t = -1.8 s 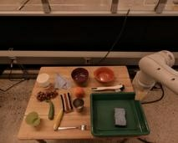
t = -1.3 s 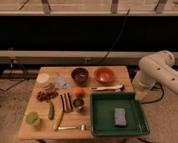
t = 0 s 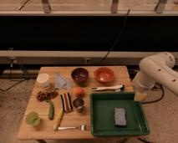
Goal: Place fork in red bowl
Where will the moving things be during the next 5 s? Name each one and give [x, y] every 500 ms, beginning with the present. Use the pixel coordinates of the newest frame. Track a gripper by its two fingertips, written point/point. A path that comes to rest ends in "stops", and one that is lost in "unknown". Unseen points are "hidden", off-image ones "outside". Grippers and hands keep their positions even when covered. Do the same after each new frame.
robot's right gripper: [136, 102]/[131, 85] [131, 121]/[126, 103] [119, 130]/[114, 111] [109, 130]/[103, 111] [99, 133]/[94, 114] [91, 137]/[86, 118] [86, 140]/[80, 121] [81, 139]/[75, 120] [80, 135]/[75, 118] [80, 136]/[75, 119] [79, 137]/[75, 120]

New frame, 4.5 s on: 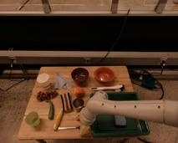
robot's right gripper: [80, 136]/[75, 119] [79, 137]/[75, 120] [76, 139]/[71, 122] [73, 137]/[70, 126] [71, 132]/[71, 130] [73, 133]/[71, 128] [75, 140]/[69, 123] [76, 141]/[69, 120] [77, 141]/[70, 120] outside/[74, 121] [77, 141]/[71, 120]

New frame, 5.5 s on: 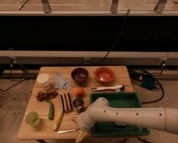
silver fork: [73, 130] [73, 130] [72, 130] [70, 129] [71, 125] [78, 118] [87, 110] [93, 105] [94, 104] [99, 95] [106, 80]
robot's right gripper: [75, 141]/[70, 121] [74, 134]/[72, 126] [73, 131]/[72, 130] [70, 129]/[70, 128] [69, 125]/[69, 124] [79, 118]/[79, 116] [91, 109]/[90, 108] [97, 104]/[97, 103] [97, 104]/[97, 103] [102, 94]/[102, 93] [108, 80]/[109, 79]

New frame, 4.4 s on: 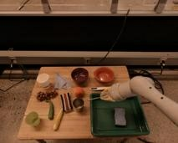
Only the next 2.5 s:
silver fork: [98, 98] [105, 82] [110, 75] [105, 73] [102, 74] [99, 74]
robot's right gripper: [100, 98]/[100, 97] [107, 82]/[107, 81] [111, 75]/[112, 74] [107, 73]/[107, 72] [104, 76]/[106, 67] [102, 79]/[106, 65]

